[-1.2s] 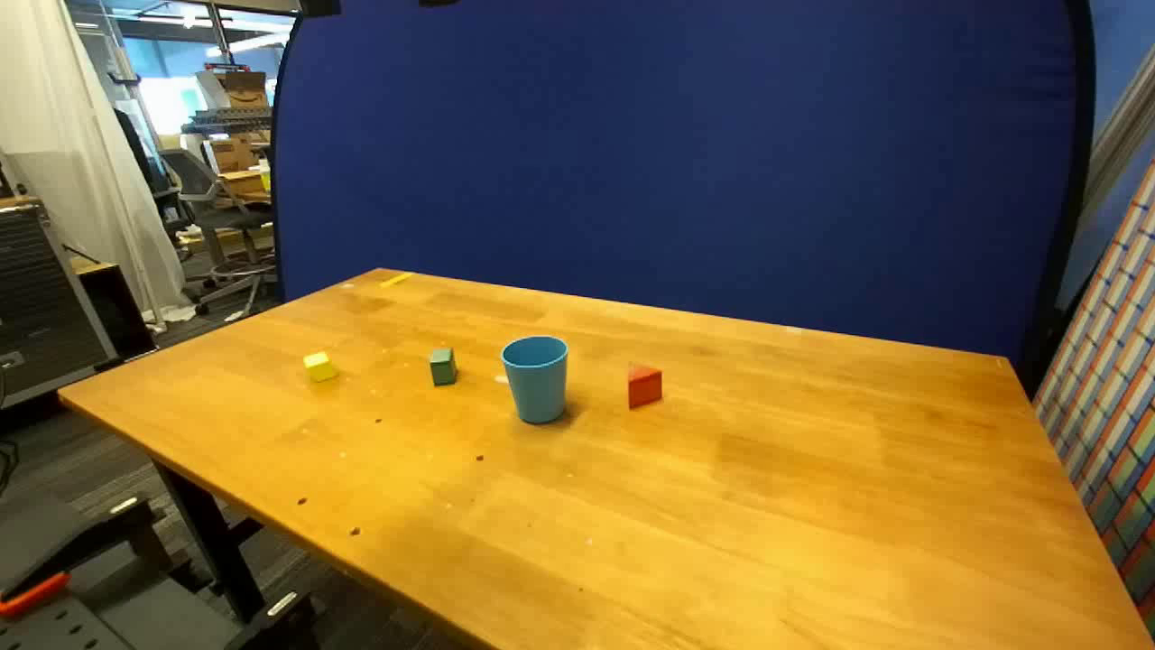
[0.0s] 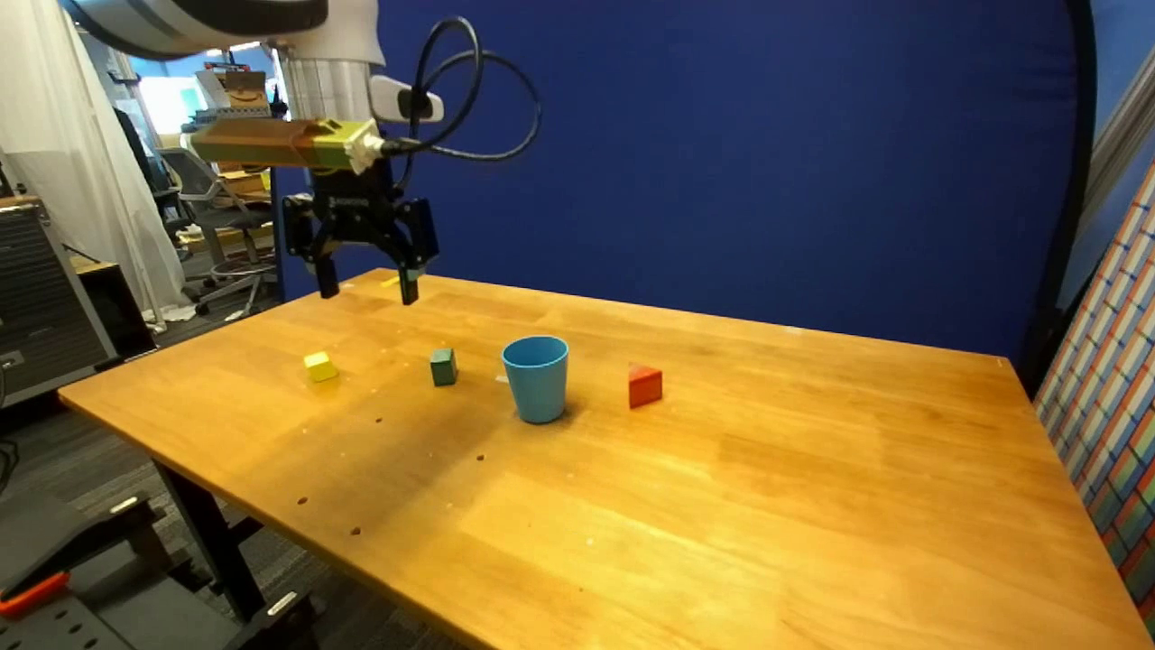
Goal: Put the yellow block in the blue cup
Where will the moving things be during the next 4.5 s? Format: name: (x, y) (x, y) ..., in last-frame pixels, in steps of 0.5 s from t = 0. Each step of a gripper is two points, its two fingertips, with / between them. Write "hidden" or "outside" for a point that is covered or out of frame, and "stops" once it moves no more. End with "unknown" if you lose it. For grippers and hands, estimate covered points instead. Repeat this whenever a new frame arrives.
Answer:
yellow block: (319, 367) (319, 367) (319, 367) (313, 367) (307, 368) (374, 330) (461, 288) (532, 283) (538, 313) (532, 323)
gripper: (409, 303)/(334, 298) (379, 354)/(309, 350) (359, 383)/(291, 378) (352, 384)/(287, 378) (329, 380)/(283, 377) (347, 365)/(322, 364) (479, 299)/(455, 299) (560, 307)/(533, 306) (555, 340)/(528, 337) (561, 342)/(512, 336)

